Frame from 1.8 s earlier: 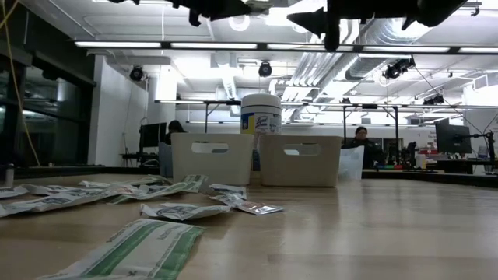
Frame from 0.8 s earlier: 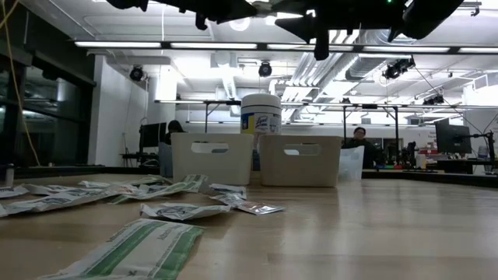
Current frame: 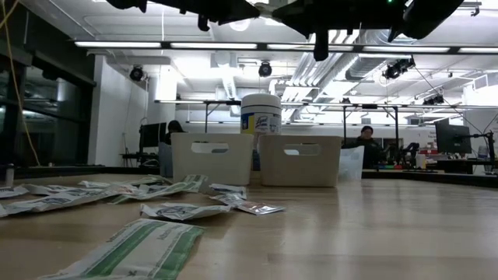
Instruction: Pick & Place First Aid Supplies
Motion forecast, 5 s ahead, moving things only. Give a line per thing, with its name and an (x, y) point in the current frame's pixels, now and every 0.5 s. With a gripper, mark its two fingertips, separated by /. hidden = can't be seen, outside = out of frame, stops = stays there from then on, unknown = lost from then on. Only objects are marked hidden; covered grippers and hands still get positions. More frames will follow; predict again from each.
small white packet: (266, 11) (278, 29) (306, 83) (320, 124) hidden hidden hidden hidden hidden hidden hidden
robot's left gripper: (257, 10)/(257, 10) (242, 12)/(247, 10) (201, 11)/(204, 10) (201, 12)/(204, 11) (201, 12)/(204, 11) (199, 16)/(202, 14) (173, 58)/(172, 55) (142, 114)/(134, 109) (114, 148)/(101, 140) (102, 151)/(78, 152) (108, 178)/(83, 186)
robot's right gripper: (272, 15)/(272, 15) (283, 29)/(283, 29) (328, 85)/(328, 85) (325, 128)/(325, 128) (322, 132)/(323, 133) (321, 127)/(326, 136) (320, 95)/(323, 104) (336, 41)/(336, 51) (336, 30)/(336, 42) (332, 33)/(332, 44) (332, 33)/(332, 45)

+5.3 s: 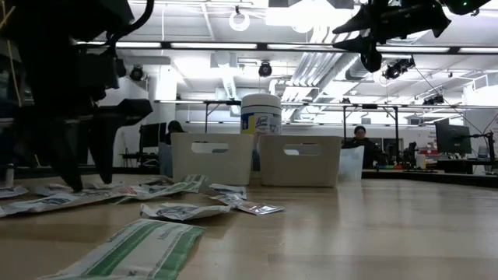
flat white first aid packet: (134, 183) (138, 183) (139, 182) (147, 171) (184, 118) (220, 65) (251, 24) (273, 4) (273, 5) stops
green and white bandage packet: (189, 184) (191, 184) (195, 185) (199, 186) stops
robot's left gripper: (109, 183)/(83, 191) (122, 178)/(99, 187) (121, 187)/(111, 192) (127, 177)/(127, 177) (147, 118)/(147, 118) (200, 50)/(200, 50) (238, 6)/(238, 6) outside stops
robot's right gripper: (332, 33)/(332, 45) (332, 34)/(333, 46) (332, 34)/(333, 46) (332, 35)/(333, 47) (333, 36)/(333, 47) (332, 36)/(333, 48) (318, 16)/(316, 32) (295, 1)/(291, 24) outside/(278, 25) (277, 3)/(273, 23) (275, 12)/(275, 13)

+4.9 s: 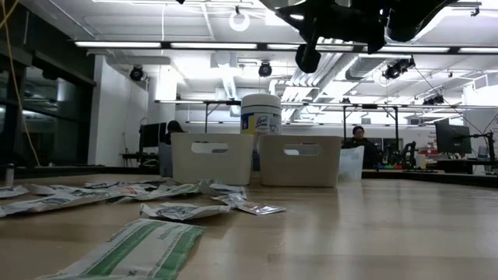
flat white first aid packet: (270, 5) (266, 6) (276, 38) (294, 80) (319, 120) hidden hidden hidden hidden hidden hidden
robot's left gripper: outside outside (202, 7)/(197, 12) (176, 41)/(173, 46) (156, 61)/(156, 63) (153, 70)/(153, 71) (153, 70)/(153, 72) (153, 71)/(153, 72) (149, 77)/(146, 77) (161, 108)/(151, 111) (173, 147)/(160, 154)
robot's right gripper: (275, 12)/(274, 14) (275, 10)/(275, 10) (280, 36)/(280, 36) (297, 75)/(297, 75) (324, 114)/(324, 114) (324, 141)/(324, 141) (319, 142)/(323, 145) (322, 129)/(332, 137) (337, 111)/(347, 118) (333, 101)/(342, 109) (331, 100)/(339, 109)

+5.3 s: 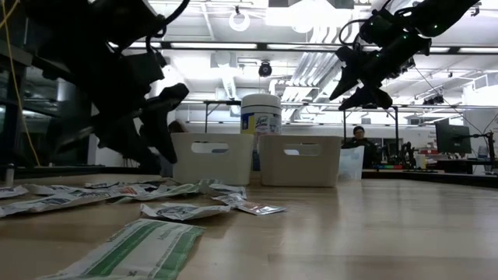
green and white bandage packet: (199, 186) (199, 186) (199, 186) (199, 186) (199, 186) (200, 186) (204, 176) (220, 135) (236, 93) (252, 63) (267, 49)
thin white bandage packet: (224, 189) (224, 189) (224, 189) (224, 189) (224, 189) (224, 189) (228, 189) (246, 192) (264, 194) (275, 195) (275, 195)
robot's left gripper: (175, 161)/(162, 169) (179, 158)/(167, 167) (185, 154)/(163, 170) (188, 165)/(167, 182) (192, 168)/(171, 186) (188, 175)/(176, 186) (182, 181)/(182, 181) (192, 156)/(192, 156) (207, 90)/(207, 90) (234, 42)/(234, 42) (254, 34)/(254, 34)
robot's right gripper: (330, 100)/(339, 109) (330, 100)/(339, 109) (330, 100)/(339, 109) (330, 100)/(339, 109) (330, 99)/(339, 109) (330, 100)/(339, 109) (331, 101)/(340, 110) (331, 100)/(339, 110) (330, 99)/(339, 109) (327, 93)/(334, 104) (312, 43)/(311, 62)

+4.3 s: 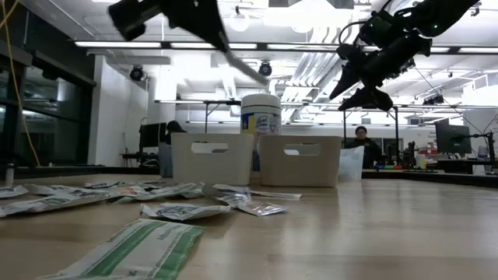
green and white bandage packet: (246, 68) (261, 55) (275, 41) (290, 27) (288, 27) (285, 28) (282, 28) (300, 69) (318, 111) (327, 128) hidden
robot's left gripper: (227, 51)/(227, 51) (241, 39)/(241, 39) (267, 21)/(267, 21) (271, 15)/(271, 15) (271, 15)/(271, 15) (271, 15)/(271, 15) (266, 10)/(259, 21) (216, 19)/(212, 26) (188, 52)/(186, 57) (184, 71)/(185, 73) (179, 60)/(180, 60)
robot's right gripper: (330, 99)/(338, 109) (318, 63)/(320, 79) (304, 29)/(302, 50) (301, 11)/(297, 33) (295, 16)/(294, 26) (294, 23)/(294, 23) (293, 28)/(293, 28) (300, 59)/(300, 59) (331, 107)/(331, 107) (324, 133)/(324, 133) (317, 138)/(318, 139)

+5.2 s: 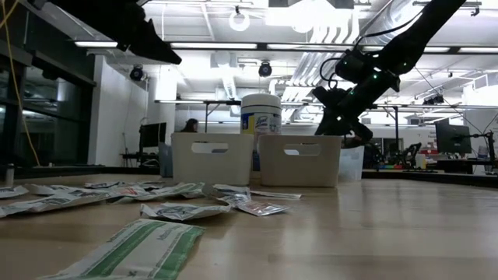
small blue and white wipe packet: (102, 185) (102, 185) (102, 185) (102, 185) (102, 185) (105, 184) (109, 183) (107, 182) (105, 164) (136, 126) (183, 98)
robot's left gripper: (179, 59)/(180, 59) (168, 78)/(165, 78) (123, 120)/(114, 120) (107, 150)/(100, 150) (103, 158)/(98, 158) (100, 179)/(95, 180) (93, 197)/(87, 201) (90, 203)/(90, 203) (81, 172)/(81, 172) (131, 130)/(131, 130) (181, 103)/(181, 103)
robot's right gripper: (316, 137)/(319, 140) (314, 114)/(321, 121) (318, 73)/(322, 82) (325, 35)/(326, 47) (336, 10)/(334, 25) (340, 2)/(335, 17) (338, 11)/(335, 22) (339, 14)/(336, 25) (338, 16)/(336, 27) (336, 19)/(335, 29) (335, 23)/(335, 32)

